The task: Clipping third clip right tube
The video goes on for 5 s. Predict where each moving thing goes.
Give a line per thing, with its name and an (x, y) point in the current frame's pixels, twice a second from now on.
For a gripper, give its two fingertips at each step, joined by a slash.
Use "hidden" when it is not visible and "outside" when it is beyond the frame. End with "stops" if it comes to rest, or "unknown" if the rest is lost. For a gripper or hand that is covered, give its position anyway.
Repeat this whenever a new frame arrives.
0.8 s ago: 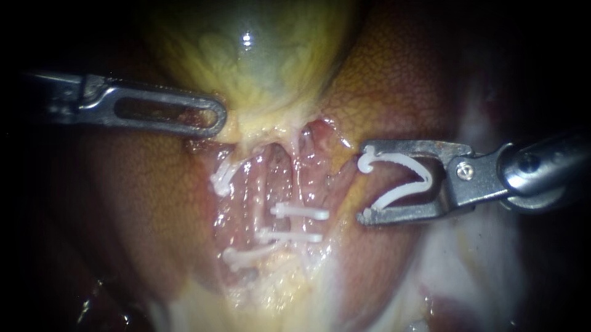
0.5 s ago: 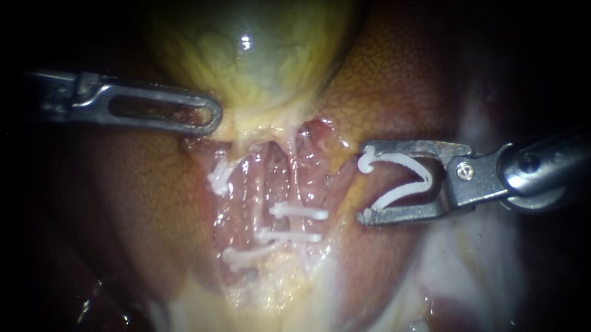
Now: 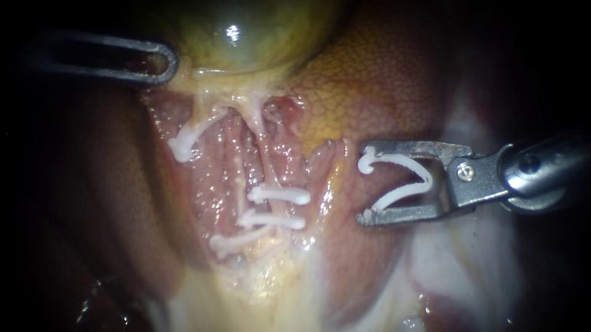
white surgical clip: (395, 182) (385, 181) (352, 172) (323, 164) (308, 163) (285, 164) (263, 165) (245, 164) (249, 156) (252, 147) (254, 141)
left gripper: (176, 63)/(174, 68) (169, 58)/(166, 64) (174, 66)/(171, 71) (178, 73)/(175, 77) (180, 77)/(177, 81) stops
right gripper: (362, 149)/(358, 219) (352, 148)/(346, 219) (323, 140)/(310, 207) (297, 135)/(279, 196) (282, 139)/(266, 194) (256, 142)/(246, 195) (230, 145)/(227, 196) (209, 146)/(212, 194) (211, 136)/(217, 184) (214, 126)/(221, 174) (214, 124)/(220, 162)

